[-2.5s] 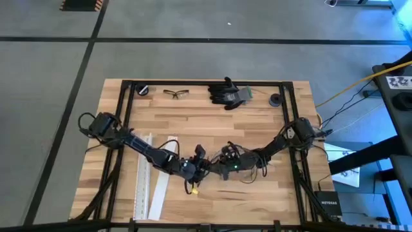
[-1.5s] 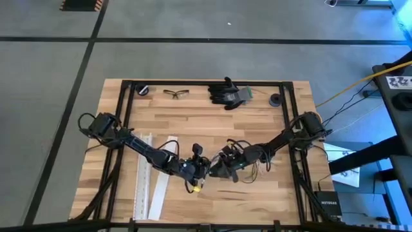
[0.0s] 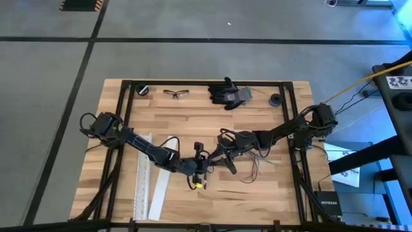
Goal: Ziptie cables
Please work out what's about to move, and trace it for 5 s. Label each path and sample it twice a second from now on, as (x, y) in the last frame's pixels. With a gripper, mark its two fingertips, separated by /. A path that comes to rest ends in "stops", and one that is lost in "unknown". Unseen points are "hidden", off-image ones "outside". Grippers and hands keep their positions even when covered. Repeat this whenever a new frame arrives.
black zip tie: (209, 161) (211, 161) (213, 161) (212, 162) (211, 162) (211, 161) (212, 158) (210, 154) (202, 151) stops
left gripper: (211, 162)/(210, 164) (212, 162)/(212, 164) (212, 166)/(211, 168) (212, 165)/(211, 167) (212, 165)/(212, 167) (213, 164)/(212, 166) (213, 164)/(212, 165) (211, 171)/(210, 173) stops
right gripper: (208, 159)/(209, 164) (210, 156)/(211, 159) (214, 143)/(214, 145) (212, 156)/(212, 162) (210, 160)/(211, 166) (209, 162)/(210, 165) (211, 155)/(211, 157) (216, 138)/(217, 140) (223, 139)/(224, 142) (212, 164)/(212, 171) (208, 166)/(209, 172)

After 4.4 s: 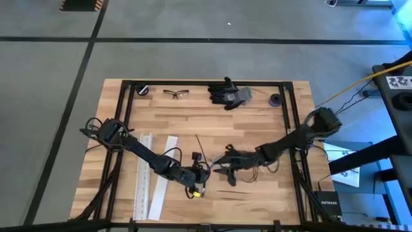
black zip tie: (203, 151) (204, 152) (205, 153) (203, 153) (200, 156) (197, 159) (195, 161) (194, 160) stops
left gripper: (210, 171)/(209, 173) (210, 171)/(210, 173) (210, 171)/(210, 173) (209, 172)/(208, 174) (207, 172)/(208, 176) (206, 170)/(208, 179) (204, 169)/(208, 179) (202, 167)/(208, 177) (200, 165)/(207, 175) stops
right gripper: (213, 163)/(213, 170) (208, 165)/(209, 172) (209, 166)/(210, 168) (215, 156)/(216, 159) (214, 158)/(215, 161) (212, 163)/(213, 166) (210, 166)/(211, 169) (210, 166)/(211, 169) (210, 167)/(211, 169) (208, 167)/(209, 169) (204, 166)/(206, 168)

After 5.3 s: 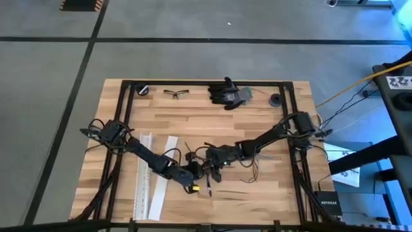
black zip tie: (194, 157) (193, 158) (192, 157) (194, 155) (200, 151) (203, 149) (203, 150) (203, 150) (203, 151) (203, 152) (205, 154)
left gripper: (199, 164)/(206, 172) (199, 164)/(206, 173) (201, 165)/(206, 171) (200, 164)/(203, 168) (200, 165)/(203, 168) (199, 158)/(204, 166) (206, 153)/(209, 159) (207, 154)/(208, 161) (208, 157)/(207, 164) (209, 157)/(209, 163) (211, 158)/(211, 160)
right gripper: (202, 165)/(203, 168) (203, 166)/(205, 168) (203, 166)/(205, 168) (203, 166)/(205, 168) (203, 159)/(204, 161) (207, 159)/(208, 161) stops

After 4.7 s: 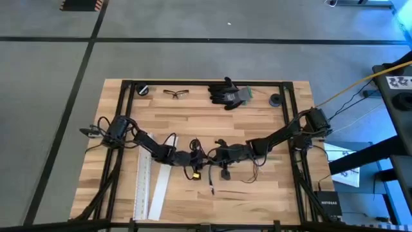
black zip tie: (203, 153) (207, 156) (213, 164) (219, 165) (220, 160) (215, 160) (210, 162) (210, 168) (209, 170) (206, 167) (204, 165)
right gripper: (209, 160)/(210, 162) (209, 161)/(210, 164) (214, 171)/(215, 173) (227, 170)/(227, 173) (231, 151)/(229, 160) (212, 156)/(213, 164) (206, 161)/(207, 166) (207, 170)/(208, 173) (207, 174)/(208, 176) (206, 168)/(207, 170) (205, 165)/(206, 167)

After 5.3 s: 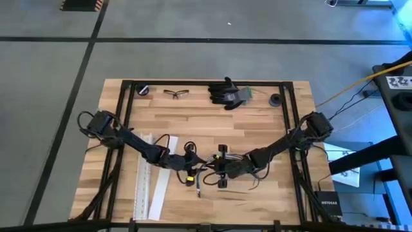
black zip tie: (204, 164) (207, 162) (208, 155) (207, 158) (207, 158) (208, 156) stops
left gripper: (207, 162)/(206, 169) (207, 163)/(206, 166) (206, 163)/(205, 165) (205, 163)/(204, 165) (205, 163)/(204, 165) (205, 164)/(205, 166) (206, 164)/(205, 166) (208, 162)/(207, 164) (207, 166)/(207, 168) (207, 170)/(206, 172) (207, 170)/(206, 172)
right gripper: (205, 164)/(205, 166) (206, 163)/(207, 166) (205, 160)/(205, 168) (202, 161)/(202, 165) (201, 161)/(202, 164) (202, 162)/(203, 165) (203, 162)/(204, 165) (205, 159)/(206, 161) (212, 144)/(213, 147) (213, 146)/(214, 148) (208, 161)/(209, 163)

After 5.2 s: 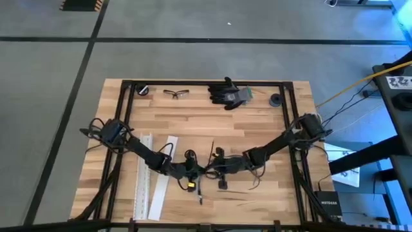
black zip tie: (210, 157) (210, 159) (210, 160) (208, 163) (201, 160) (198, 158) (196, 157) (198, 157) (200, 156) (201, 152) (201, 148)
left gripper: (207, 169)/(206, 171) (205, 167)/(204, 173) (203, 166)/(202, 174) (205, 166)/(204, 173) (207, 167)/(206, 172) (205, 165)/(205, 169) (204, 163)/(204, 166) (205, 160)/(206, 163) (204, 162)/(204, 164) stops
right gripper: (206, 167)/(207, 169) (206, 168)/(207, 169) (206, 168)/(207, 169) (206, 168)/(207, 169) (205, 166)/(206, 168) (204, 164)/(205, 166) (203, 162)/(204, 164) (203, 161)/(204, 163) (203, 161)/(204, 163) (207, 158)/(207, 163) (207, 156)/(207, 164)

